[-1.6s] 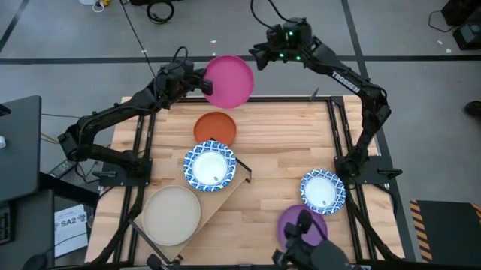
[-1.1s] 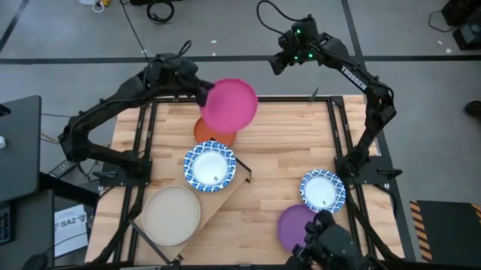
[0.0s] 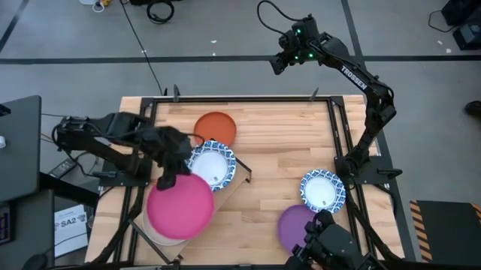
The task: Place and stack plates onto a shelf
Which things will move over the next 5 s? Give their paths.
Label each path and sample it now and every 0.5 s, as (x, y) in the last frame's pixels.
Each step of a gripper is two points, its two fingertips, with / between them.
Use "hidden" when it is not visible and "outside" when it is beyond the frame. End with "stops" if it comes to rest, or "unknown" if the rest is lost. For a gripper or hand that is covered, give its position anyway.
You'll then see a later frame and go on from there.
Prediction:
pink plate: (180, 206) (176, 209) (171, 212) (168, 214) (168, 214) (169, 215) stops
robot's left gripper: (190, 173)/(190, 174) (180, 180)/(180, 181) (172, 181)/(172, 182) (167, 181)/(167, 182) (165, 184)/(166, 185) (164, 186)/(164, 188) (163, 185)/(164, 189) (164, 177)/(168, 187) (167, 159)/(171, 169) (156, 120)/(164, 127) (166, 110)/(172, 115)

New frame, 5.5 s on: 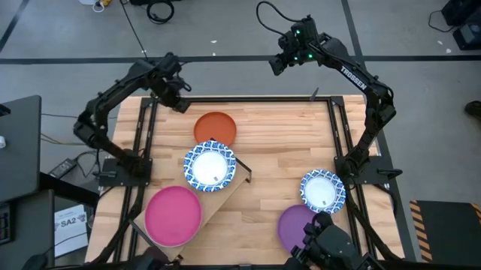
robot's right gripper: (269, 62)/(273, 59) (261, 70)/(266, 67) (255, 80)/(258, 77) (243, 97)/(247, 94) (240, 104)/(245, 101) (234, 117)/(239, 115) (232, 122)/(236, 119) (233, 128)/(237, 126) (234, 129)/(238, 127) (234, 133)/(236, 132) (234, 130)/(234, 130)

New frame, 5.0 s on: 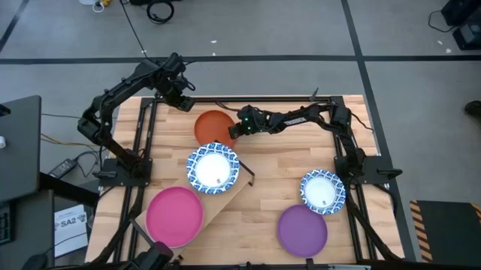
orange plate: (215, 130) (215, 132) (210, 128) (209, 118) (211, 108) (227, 85) (240, 70) (236, 71) (233, 72) stops
robot's left gripper: (181, 109)/(188, 111) (181, 109)/(188, 111) (181, 109)/(188, 111) (181, 109)/(188, 111) (181, 109)/(188, 111) (183, 104)/(190, 106) (201, 70)/(207, 73) (206, 59)/(213, 63) (206, 59)/(213, 63) (205, 58)/(211, 61) (207, 60)/(208, 60)
robot's right gripper: (234, 130)/(234, 130) (233, 129)/(233, 129) (226, 121)/(226, 121) (227, 112)/(227, 112) (227, 108)/(227, 108) (244, 81)/(245, 81) (262, 66)/(263, 66) (258, 67)/(258, 67) (254, 68)/(254, 68) stops

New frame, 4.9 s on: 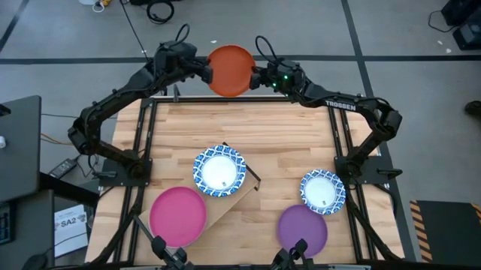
orange plate: (231, 71) (229, 71) (229, 72) (226, 74) (215, 95) (187, 156) (175, 193) (174, 213) stops
robot's left gripper: (207, 59)/(209, 60) (207, 59)/(207, 60) (207, 60)/(208, 60) (206, 59)/(206, 59) (196, 78)/(196, 79) (179, 132)/(179, 133) (174, 163)/(174, 163) (177, 182)/(177, 183) (175, 183)/(175, 184) (175, 187)/(175, 188) (175, 181)/(176, 185)
robot's right gripper: (252, 67)/(253, 67) (249, 69)/(250, 68) (245, 70)/(250, 68) (253, 77)/(257, 71) (280, 78)/(285, 72) (281, 89)/(285, 83) (278, 93)/(282, 86) stops

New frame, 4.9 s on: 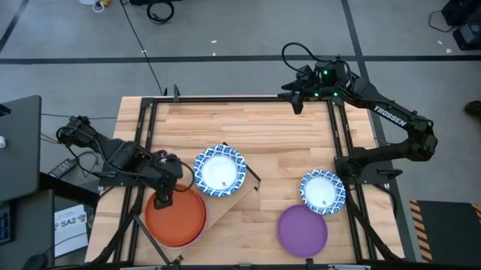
robot's left gripper: (174, 184)/(174, 187) (172, 175)/(174, 184) (179, 168)/(180, 178) (173, 144)/(175, 154) (167, 129)/(169, 138) (174, 139)/(176, 148) (177, 139)/(179, 148) stops
robot's right gripper: (277, 95)/(281, 88) (277, 95)/(281, 88) (277, 95)/(281, 88) (277, 95)/(280, 89) (278, 97)/(281, 90) (281, 119)/(282, 112) (292, 151)/(294, 143) (298, 161)/(299, 152) (311, 171)/(312, 162) (318, 178)/(319, 170) (317, 177)/(319, 168)

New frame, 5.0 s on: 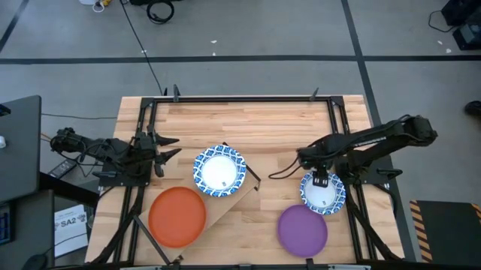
blue patterned white plate: (322, 192) (322, 191) (323, 191) (316, 180) (308, 165) (295, 154) (269, 155) (243, 156) (224, 161) (219, 164) (219, 163)
robot's right gripper: (317, 177)/(319, 168) (320, 176)/(320, 171) (320, 176)/(320, 175) (317, 172)/(317, 172) (316, 158)/(316, 158) (301, 134)/(301, 134) (273, 125)/(273, 125) (243, 136)/(244, 136) (233, 147)/(233, 147) (228, 151)/(228, 150) (228, 149)/(229, 148)

